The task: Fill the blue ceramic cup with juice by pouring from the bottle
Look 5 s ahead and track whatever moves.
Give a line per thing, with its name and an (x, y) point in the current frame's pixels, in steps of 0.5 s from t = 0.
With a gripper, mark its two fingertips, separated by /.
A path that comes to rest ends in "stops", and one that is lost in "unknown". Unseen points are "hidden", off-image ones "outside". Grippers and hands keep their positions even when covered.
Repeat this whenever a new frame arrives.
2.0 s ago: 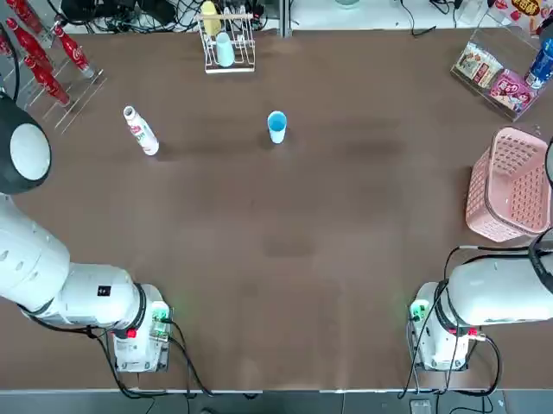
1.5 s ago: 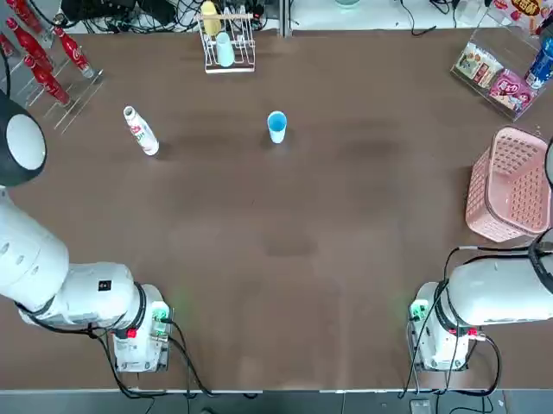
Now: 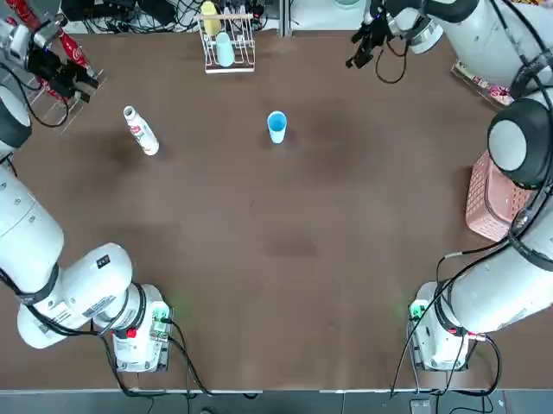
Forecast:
white juice bottle with pink label: (142, 131) (142, 131) (142, 131) (142, 131) (142, 131) (142, 131) (141, 129) (140, 125) (149, 109) (168, 105) (178, 100)
left gripper: (89, 100)/(98, 85) (102, 123)/(112, 103) (116, 142)/(125, 118) (127, 145)/(135, 121) (135, 145)/(143, 122) (143, 146)/(151, 123) (148, 143)/(154, 123) (147, 136)/(151, 122) (154, 121)/(159, 106) (171, 117)/(177, 104) (182, 113)/(188, 99)
right gripper: (347, 66)/(353, 40) (326, 94)/(331, 70) (309, 120)/(314, 97) (297, 135)/(301, 112) (292, 138)/(296, 114) (291, 137)/(295, 112) (288, 135)/(292, 112) (284, 138)/(289, 115) (280, 141)/(284, 117) (277, 146)/(282, 122) (276, 149)/(279, 127)

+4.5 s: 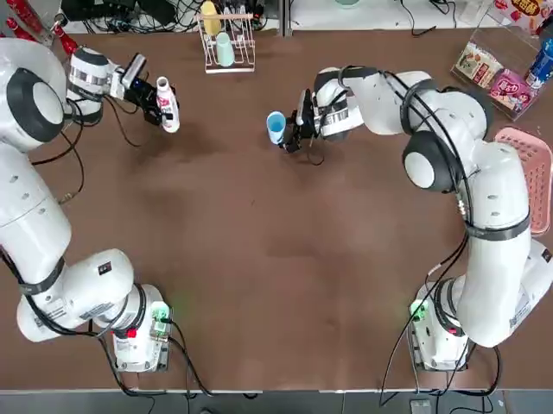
white juice bottle with pink label: (168, 105) (178, 100) (186, 96) (193, 94) (202, 89) (210, 85) (224, 88) (233, 90) (239, 93) (243, 96) (246, 99)
left gripper: (171, 117)/(177, 104) (182, 113)/(188, 99) (191, 108)/(196, 95) (198, 106)/(203, 93) (205, 101)/(210, 88) (213, 97)/(218, 84) (225, 101)/(230, 88) (234, 105)/(239, 91) (240, 108)/(245, 94) (243, 111)/(247, 97) (245, 114)/(248, 100)

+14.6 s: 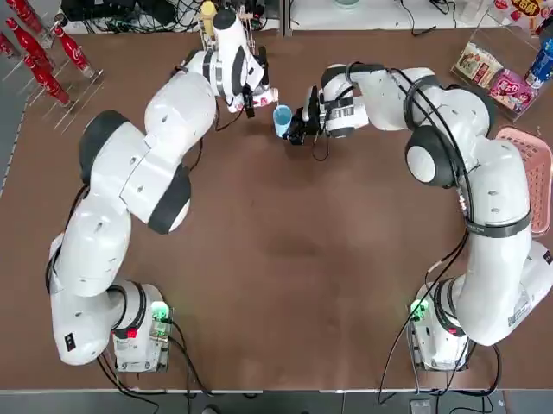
white juice bottle with pink label: (253, 99) (252, 95) (250, 91) (244, 85) (215, 77) (177, 82) (150, 91) (137, 97) (140, 106) (139, 111) (138, 114)
left gripper: (251, 116)/(253, 97) (249, 111)/(252, 93) (248, 107)/(251, 89) (242, 101)/(245, 84) (216, 92)/(220, 77) (179, 97)/(184, 82) (156, 103)/(160, 88) (144, 108)/(146, 94) (147, 117)/(149, 103) (146, 122)/(148, 107) (145, 125)/(148, 110)
right gripper: (282, 137)/(285, 122) (282, 137)/(285, 122) (282, 137)/(285, 122) (282, 137)/(285, 121) (283, 139)/(285, 119) (283, 139)/(286, 116) (285, 136)/(288, 115) (293, 129)/(299, 108) (324, 101)/(329, 77) (367, 70)/(374, 46) (401, 32)/(406, 12)

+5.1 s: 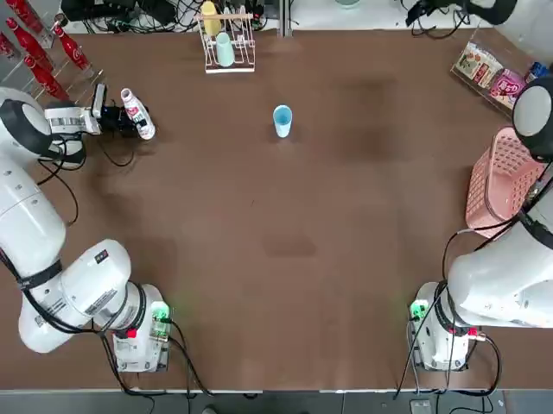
left gripper: (145, 125)/(148, 110) (141, 127)/(144, 108) (138, 128)/(140, 106) (134, 129)/(136, 104) (127, 131)/(127, 106) (113, 124)/(115, 99) (98, 88)/(104, 63) (132, 49)/(138, 34) (165, 25)/(168, 10) outside outside

